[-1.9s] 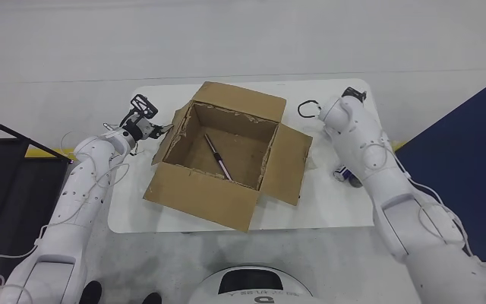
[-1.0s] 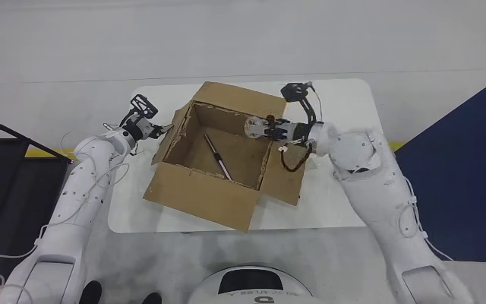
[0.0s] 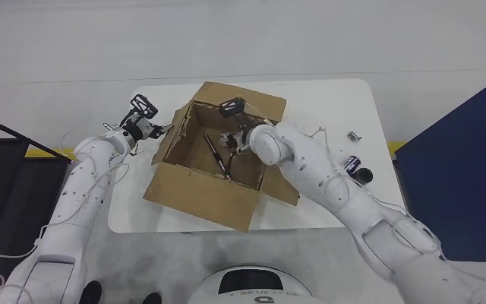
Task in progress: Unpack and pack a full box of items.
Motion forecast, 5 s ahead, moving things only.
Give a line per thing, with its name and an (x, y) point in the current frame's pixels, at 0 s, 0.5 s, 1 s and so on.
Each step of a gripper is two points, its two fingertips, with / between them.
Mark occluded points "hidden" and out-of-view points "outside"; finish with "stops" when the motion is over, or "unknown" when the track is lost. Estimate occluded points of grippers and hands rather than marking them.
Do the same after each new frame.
silver metal cylinder: (227, 141) (230, 144) (233, 147) (236, 150) (236, 150) (236, 150) (236, 150) (236, 150) (236, 150) (235, 146) (233, 142)
small metal fitting: (354, 137) (354, 137) (354, 137) (354, 137) (354, 137) (353, 137) (351, 123) (314, 131) (269, 145) (245, 164) (249, 181)
robot's right gripper: (220, 142)/(242, 131) (248, 126)/(283, 111) (339, 105)/(374, 124) (338, 126)/(364, 140) (343, 129)/(360, 139) (348, 133)/(357, 138) (345, 119)/(353, 125) (311, 116)/(316, 116) (242, 144)/(250, 139) (225, 153)/(248, 140) (251, 133)/(290, 122)

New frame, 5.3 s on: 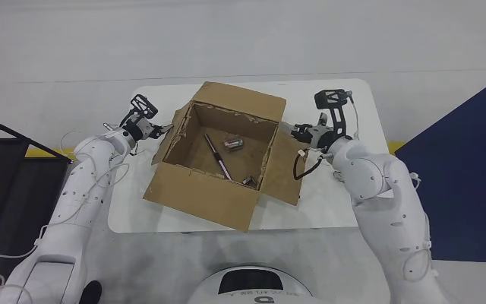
blue spray can: (347, 168) (347, 168) (347, 168) (347, 168) (346, 168) (339, 163) (339, 158) (310, 143) (262, 141) (247, 146) (251, 151)
robot's right gripper: (277, 124)/(317, 119) (290, 123)/(330, 120) (329, 142)/(370, 158) (320, 142)/(357, 160) (320, 145)/(356, 163) (326, 149)/(351, 162) (336, 150)/(346, 155) (316, 130)/(323, 133) (247, 132)/(258, 130) (226, 145)/(253, 137) (256, 135)/(299, 128)

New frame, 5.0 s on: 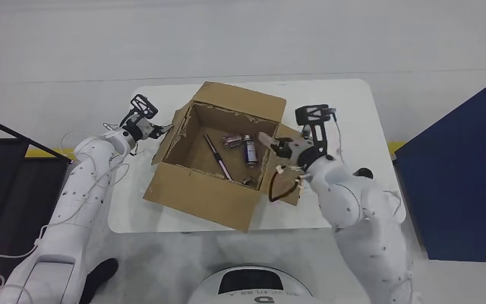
dark hollow cylinder: (361, 178) (361, 178) (361, 178) (368, 182) (368, 182) (367, 181) (357, 177) (326, 160) (289, 151) (246, 152) (230, 155)
robot's right gripper: (256, 135)/(299, 128) (342, 144)/(375, 164) (355, 165)/(385, 192) (366, 173)/(381, 189) (366, 170)/(385, 190) (359, 167)/(382, 188) (355, 170)/(369, 180) (336, 150)/(350, 157) (278, 147)/(291, 147) (225, 146)/(241, 141) (218, 153)/(234, 147)

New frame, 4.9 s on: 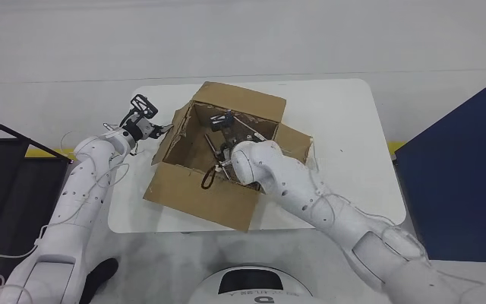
dark hollow cylinder: (229, 154) (234, 156) (238, 156) (238, 156) (238, 156) (238, 156) (238, 156) hidden hidden hidden hidden
robot's left gripper: (142, 97)/(174, 127) (142, 97)/(174, 127) (142, 97)/(174, 127) (142, 97)/(174, 127) (142, 97)/(174, 127) (142, 97)/(174, 127) (141, 98)/(173, 127) (123, 120)/(158, 142) (123, 131)/(157, 153) (111, 124)/(146, 146) (115, 93)/(151, 128)
robot's right gripper: (219, 152)/(235, 146) (201, 155)/(242, 141) (263, 151)/(298, 143) (284, 149)/(315, 146) (305, 164)/(338, 165) (292, 167)/(318, 165) (276, 176)/(298, 160) (242, 176)/(277, 153) (239, 158)/(279, 140) (239, 152)/(280, 136) (244, 150)/(286, 137)

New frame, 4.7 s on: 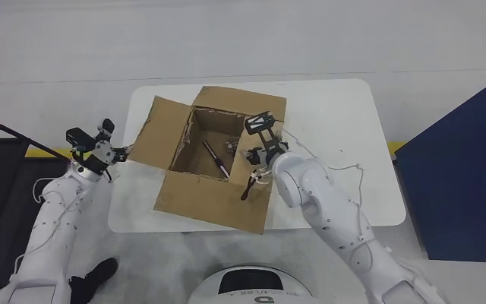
robot's left gripper: (107, 119)/(142, 143) (133, 86)/(165, 127) (173, 92)/(193, 135) (171, 89)/(196, 129) (133, 85)/(168, 125) (133, 100)/(165, 136) (126, 107)/(156, 150) (155, 152)/(165, 194) (140, 113)/(167, 158) (160, 102)/(181, 148) (171, 103)/(190, 147)
robot's right gripper: (238, 153)/(279, 136) (250, 148)/(293, 138) (269, 150)/(306, 142) (287, 109)/(302, 120) (264, 91)/(283, 110) (266, 103)/(273, 118) (258, 118)/(272, 124) (258, 118)/(272, 124) (258, 118)/(272, 124) (258, 118)/(272, 124) (269, 125)/(279, 125)

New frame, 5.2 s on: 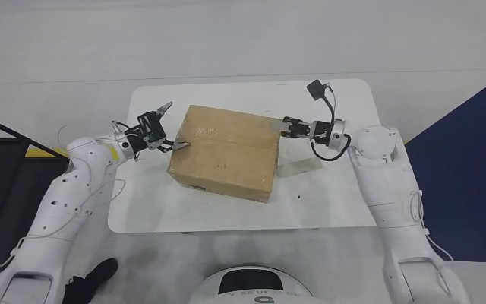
cardboard box: (225, 154) (216, 154) (208, 154) (203, 154) stops
clear packing tape strip: (296, 167) (291, 165) (286, 163) (283, 162) (283, 162) (282, 162) (282, 162) (280, 159) (274, 145) (269, 137) (266, 138)
robot's left gripper: (169, 100)/(190, 144) (171, 102)/(191, 146) (162, 103)/(184, 146) (151, 103)/(178, 144) stops
robot's right gripper: (269, 124)/(279, 125) (277, 121)/(291, 133) (247, 114)/(263, 131) (253, 101)/(263, 114) (266, 95)/(272, 110) (294, 123)/(302, 118) (282, 145)/(306, 131) (264, 167)/(295, 145) (252, 153)/(281, 136) (262, 138)/(294, 123) (257, 135)/(300, 121)

